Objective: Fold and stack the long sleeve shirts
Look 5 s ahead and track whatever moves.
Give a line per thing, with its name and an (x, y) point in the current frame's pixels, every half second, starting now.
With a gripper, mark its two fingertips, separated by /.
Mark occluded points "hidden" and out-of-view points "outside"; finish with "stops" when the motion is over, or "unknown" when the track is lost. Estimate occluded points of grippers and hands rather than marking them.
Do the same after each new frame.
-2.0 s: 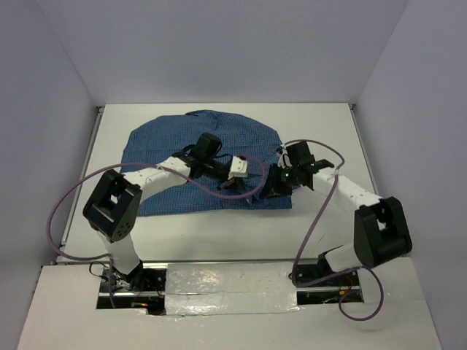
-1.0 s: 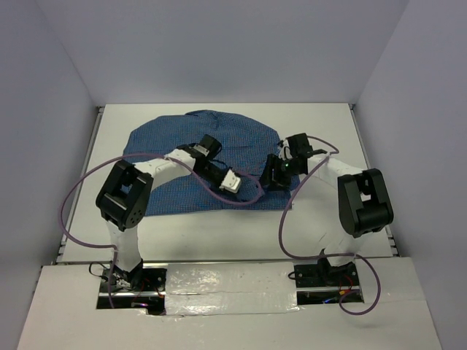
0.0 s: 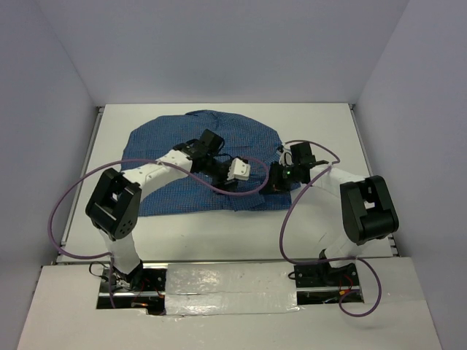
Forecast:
robot's left gripper: (238, 181)/(236, 196) (240, 183)/(240, 195) (228, 175)/(230, 186) (228, 177)/(232, 184) (229, 183)/(237, 186) (224, 188)/(233, 191) (232, 189)/(233, 189) (236, 177)/(236, 177) (236, 176)/(236, 176) (236, 172)/(236, 172) (228, 173)/(231, 178)
robot's right gripper: (260, 192)/(261, 192) (258, 191)/(258, 191) (265, 193)/(268, 194) (263, 183)/(271, 187) (256, 184)/(264, 190) (256, 185)/(262, 189) (258, 187)/(258, 187) (259, 182)/(259, 182) (261, 180)/(261, 180) (260, 173)/(260, 173) (261, 187)/(261, 187)

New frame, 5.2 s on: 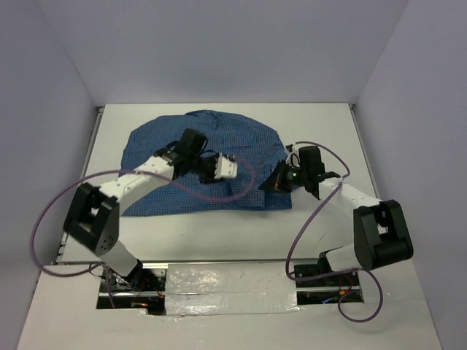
robot's left gripper: (226, 172)/(225, 182) (239, 184)/(234, 190) (238, 194)/(232, 199) (238, 194)/(232, 199) (241, 196)/(241, 196) (239, 204)/(239, 204) (233, 219)/(233, 219) (229, 231)/(229, 231) (229, 237)/(229, 237) (229, 249)/(229, 249) (233, 243)/(233, 243)
robot's right gripper: (259, 188)/(259, 188) (258, 186)/(258, 186) (258, 186)/(258, 186) (258, 186)/(258, 186) (258, 188)/(258, 188) (262, 194)/(262, 194) (263, 218)/(264, 219) (258, 230)/(268, 236) (248, 236)/(258, 241) (251, 248)/(255, 251) (255, 248)/(255, 248)

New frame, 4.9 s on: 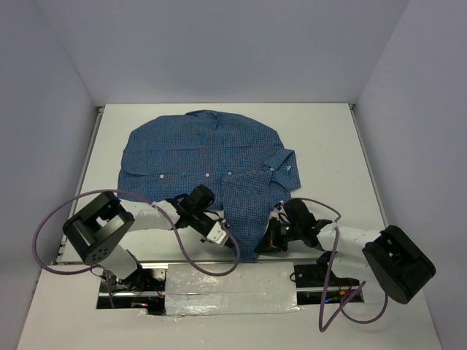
robot's left gripper: (232, 247)/(232, 247) (236, 218)/(236, 218) (238, 192)/(238, 192) (236, 178)/(236, 178) (233, 167)/(235, 168) (228, 166)/(232, 166) (225, 161)/(231, 165) (240, 185)/(243, 193) (237, 198)/(237, 207) (241, 174)/(239, 191) (232, 192)/(227, 203)
robot's right gripper: (255, 250)/(255, 250) (261, 221)/(261, 221) (263, 199)/(263, 199) (262, 186)/(265, 190) (263, 175)/(265, 178) (267, 167)/(270, 169) (254, 181)/(254, 181) (246, 184)/(246, 184) (248, 174)/(252, 176) (261, 184)/(268, 188) (263, 189)/(271, 194)

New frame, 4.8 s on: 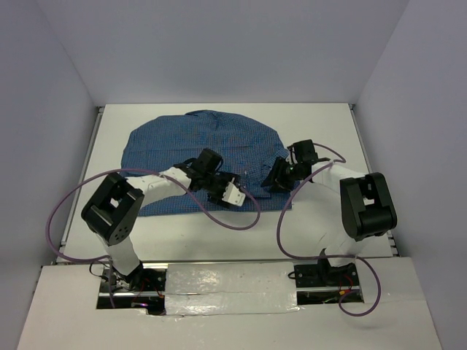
robot's left gripper: (235, 185)/(229, 201) (230, 198)/(228, 202) (231, 198)/(231, 198) (226, 202)/(226, 202) (232, 203)/(226, 215) (204, 168)/(209, 178) (149, 174)/(158, 174) (120, 190)/(132, 187) (109, 209)/(124, 205) (111, 213)/(126, 209) (129, 210)/(129, 210)
robot's right gripper: (262, 186)/(269, 190) (264, 192)/(272, 196) (264, 196)/(264, 196) (265, 203)/(265, 203) (262, 202)/(271, 206) (285, 189)/(292, 193) (242, 188)/(242, 188) (232, 203)/(232, 203) (255, 169)/(268, 172) (285, 199)/(295, 209) (279, 204)/(280, 205)

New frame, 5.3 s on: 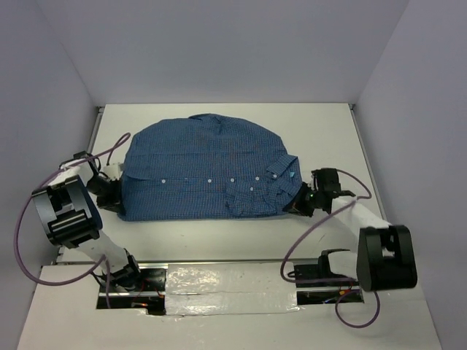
blue checked long sleeve shirt: (209, 171) (209, 189) stops
robot's left gripper: (124, 213)/(124, 213) (116, 231)/(125, 233) (103, 148)/(117, 148) (137, 145)/(151, 145) (142, 147)/(152, 148) (148, 141)/(148, 141) (170, 182)/(173, 188) (177, 167)/(182, 179) (181, 174)/(187, 184) (181, 181)/(181, 181) (184, 175)/(190, 182)
robot's right gripper: (284, 210)/(284, 210) (285, 223)/(297, 234) (274, 154)/(283, 157) (247, 158)/(255, 160) (242, 162)/(251, 164) (245, 173)/(253, 175) (243, 176)/(253, 179) (244, 180)/(254, 183) (250, 180)/(260, 183) (256, 179)/(266, 183) (258, 180)/(268, 183)

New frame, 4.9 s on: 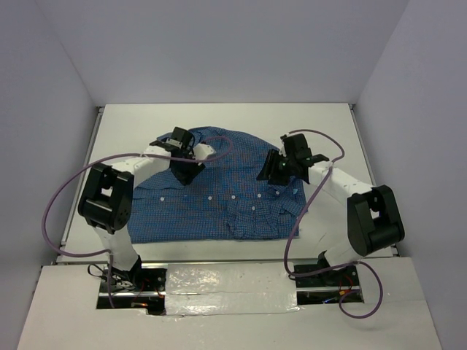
blue checked long sleeve shirt: (211, 190) (211, 190) (211, 190) (211, 190) (210, 189) (211, 190) (211, 190) (211, 190) (211, 180) (211, 171) (209, 171)
robot's left gripper: (184, 176)/(190, 183) (182, 182)/(183, 183) (176, 166)/(176, 166) (155, 154)/(155, 154) (150, 139)/(150, 139) (157, 149)/(157, 149) (160, 152)/(160, 152) (161, 152)/(161, 152) (154, 130)/(154, 130) (146, 133)/(146, 133) (129, 112)/(140, 123)
robot's right gripper: (258, 179)/(268, 182) (259, 181)/(269, 184) (261, 182)/(271, 185) (257, 168)/(267, 172) (254, 167)/(264, 170) (238, 123)/(250, 126) (214, 134)/(229, 137) (224, 139)/(224, 139) (228, 110)/(228, 110) (221, 122)/(236, 127) (255, 125)/(274, 131)

